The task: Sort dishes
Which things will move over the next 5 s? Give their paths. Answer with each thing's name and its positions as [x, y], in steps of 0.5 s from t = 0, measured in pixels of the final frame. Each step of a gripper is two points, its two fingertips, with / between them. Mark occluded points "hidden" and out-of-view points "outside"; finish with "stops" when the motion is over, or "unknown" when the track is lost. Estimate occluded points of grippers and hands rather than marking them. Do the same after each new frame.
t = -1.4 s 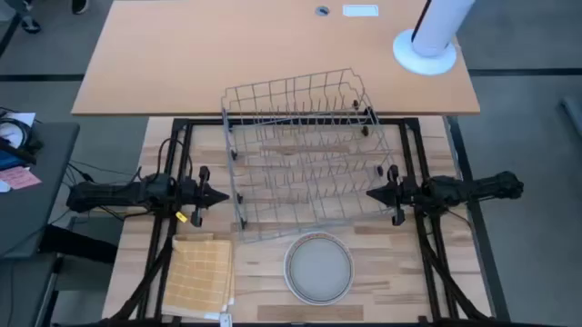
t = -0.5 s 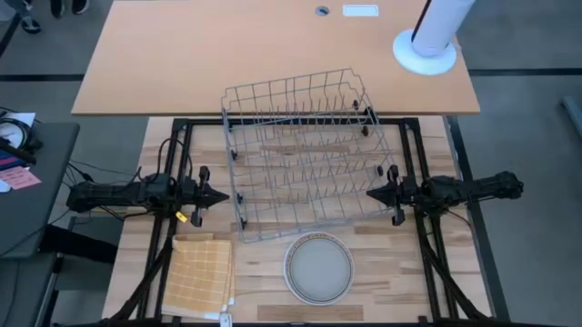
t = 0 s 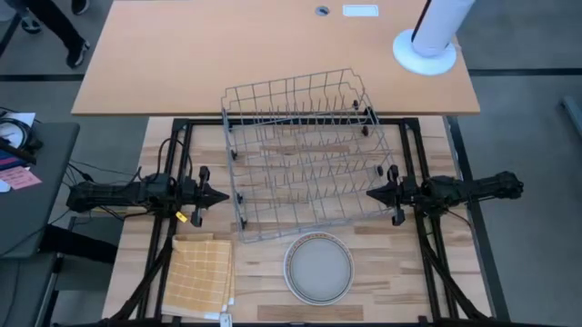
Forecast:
left gripper: [229, 196]/[229, 198] [229, 196]/[229, 198] [229, 196]/[229, 198] [229, 196]/[229, 198] [228, 191]/[228, 193] [203, 154]/[203, 156] [240, 173]/[239, 176] [263, 223]/[263, 226] [280, 276]/[280, 279] [279, 275]/[279, 277] [289, 284]/[288, 286]
right gripper: [366, 192]/[366, 193] [366, 193]/[366, 195] [366, 194]/[366, 196] [366, 195]/[366, 197] [366, 192]/[366, 194] [366, 187]/[366, 188] [366, 182]/[366, 185] [374, 180]/[374, 183] [384, 178]/[384, 181] [354, 245]/[354, 247] [346, 266]/[346, 271]

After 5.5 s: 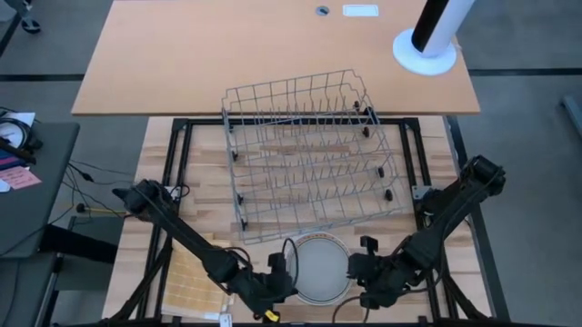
left gripper: [298, 290]/[296, 292] [294, 285]/[292, 289] [290, 281]/[289, 285] [290, 280]/[290, 285] [291, 279]/[290, 284] [292, 278]/[291, 282] [294, 275]/[293, 280] stops

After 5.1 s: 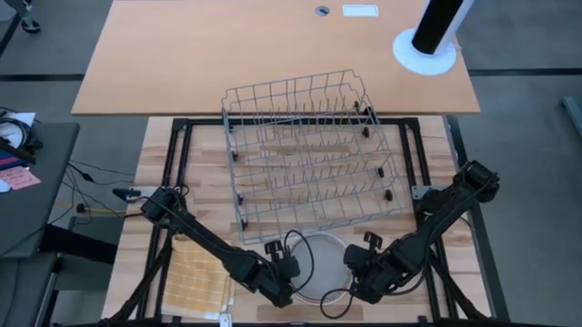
grey plate: [319, 267] [316, 268] [313, 268] [313, 268] [313, 268] [314, 268] [315, 266] [316, 260] [316, 236] [349, 207] [385, 203]
left gripper: [294, 271]/[293, 275] [295, 272]/[294, 276] [295, 272]/[294, 276] [295, 272]/[294, 276] [295, 272]/[294, 276] [296, 272]/[295, 276] [291, 269]/[290, 273] [280, 262]/[280, 266] [265, 253]/[264, 256] [256, 252]/[255, 254] [257, 247]/[257, 249]
right gripper: [346, 262]/[349, 269] [345, 261]/[348, 269] [340, 260]/[347, 271] [338, 263]/[345, 272] [335, 265]/[342, 273] [335, 267]/[341, 274] [337, 267]/[340, 272] [337, 266]/[340, 270] [340, 253]/[343, 259] [386, 223]/[389, 229] [419, 207]/[421, 213]

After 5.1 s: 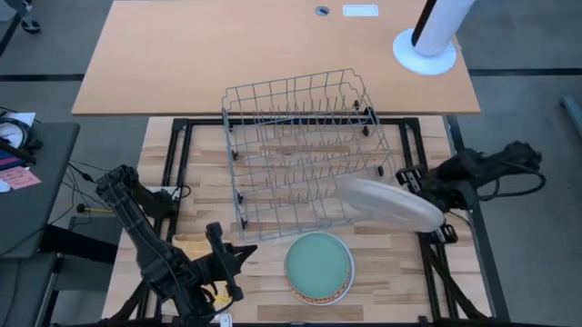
grey plate: [391, 203] [382, 168] [378, 175] [361, 168] [335, 149] [316, 148] [309, 150] [305, 153] stops
left gripper: [257, 245]/[257, 248] [262, 229]/[262, 232] [260, 211]/[261, 213] [255, 202]/[256, 204] [241, 193]/[243, 195] [238, 191]/[240, 193] [239, 191]/[241, 194] [241, 188]/[244, 192] [251, 169]/[259, 178] [261, 150]/[275, 165] [269, 129]/[285, 145]
right gripper: [423, 205]/[425, 211] [410, 191]/[412, 196] [406, 194]/[408, 198] [383, 196]/[385, 200] [334, 179]/[337, 185] [312, 172]/[316, 177] [306, 174]/[311, 178] [303, 177]/[308, 181] stops

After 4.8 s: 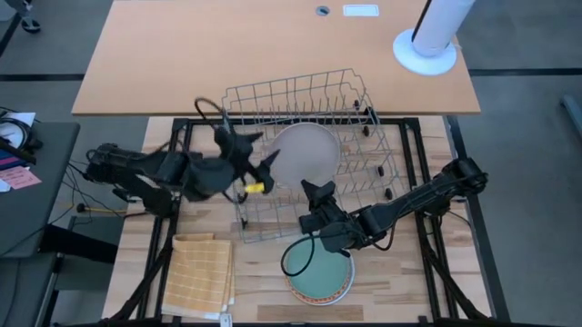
grey plate: [304, 156] [305, 156] [306, 156] [308, 157] [305, 155] [288, 141] [258, 113] [258, 133] [264, 146] [259, 188] [236, 226]
left gripper: [264, 133]/[280, 149] [276, 126]/[290, 141] [282, 129]/[289, 137] [286, 131]/[289, 134] [284, 128]/[287, 131] [266, 111]/[269, 115] [230, 80]/[234, 84] [239, 99]/[242, 103] [254, 114]/[253, 120] [254, 162]/[250, 167] [228, 207]/[224, 211]
right gripper: [302, 180]/[307, 183] [302, 181]/[307, 184] [302, 181]/[307, 184] [302, 181]/[309, 185] [302, 180]/[308, 187] [305, 179]/[303, 190] [307, 183]/[306, 193] [350, 207]/[345, 221] [364, 225]/[362, 240] stops

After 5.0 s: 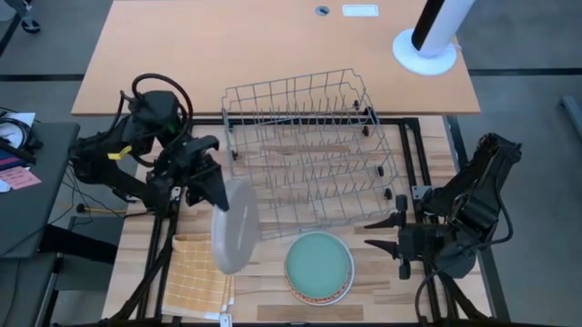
grey plate: [236, 226] [266, 183] [267, 107] [270, 87] [272, 94] [284, 108] [303, 132] [353, 138] [363, 151] [364, 159] [362, 160]
left gripper: [228, 207]/[224, 211] [264, 161]/[259, 164] [261, 87]/[259, 95] [266, 69]/[265, 78] [270, 76]/[268, 84] [283, 89]/[279, 96] [301, 108]/[296, 115] [346, 121]/[342, 126] [362, 141]/[359, 145] [367, 152]/[364, 155] [365, 153]/[362, 157]
right gripper: [364, 227]/[365, 241] [364, 227]/[365, 241] [355, 200]/[354, 213] [351, 181]/[349, 193] [352, 174]/[348, 186] [356, 178]/[352, 190] [365, 174]/[359, 186] [383, 180]/[378, 194] [395, 191]/[390, 205] [400, 194]/[395, 208] [401, 192]/[396, 206]

